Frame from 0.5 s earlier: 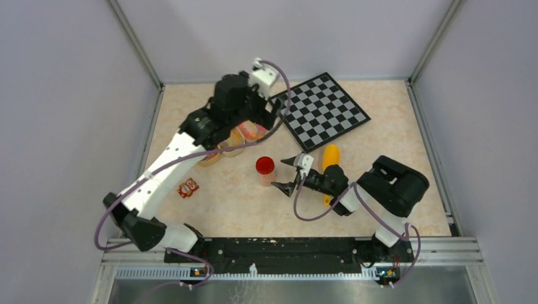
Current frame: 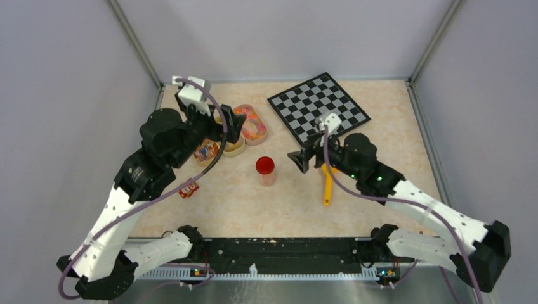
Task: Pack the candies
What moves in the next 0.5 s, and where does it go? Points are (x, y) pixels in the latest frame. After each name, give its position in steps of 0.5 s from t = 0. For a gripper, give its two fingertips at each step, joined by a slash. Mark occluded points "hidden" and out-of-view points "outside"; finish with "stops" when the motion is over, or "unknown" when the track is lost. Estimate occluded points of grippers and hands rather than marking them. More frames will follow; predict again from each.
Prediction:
robot's left gripper: (216, 106)/(244, 114) (205, 139)/(230, 145)
robot's right gripper: (288, 153)/(306, 138) (331, 152)/(353, 147)

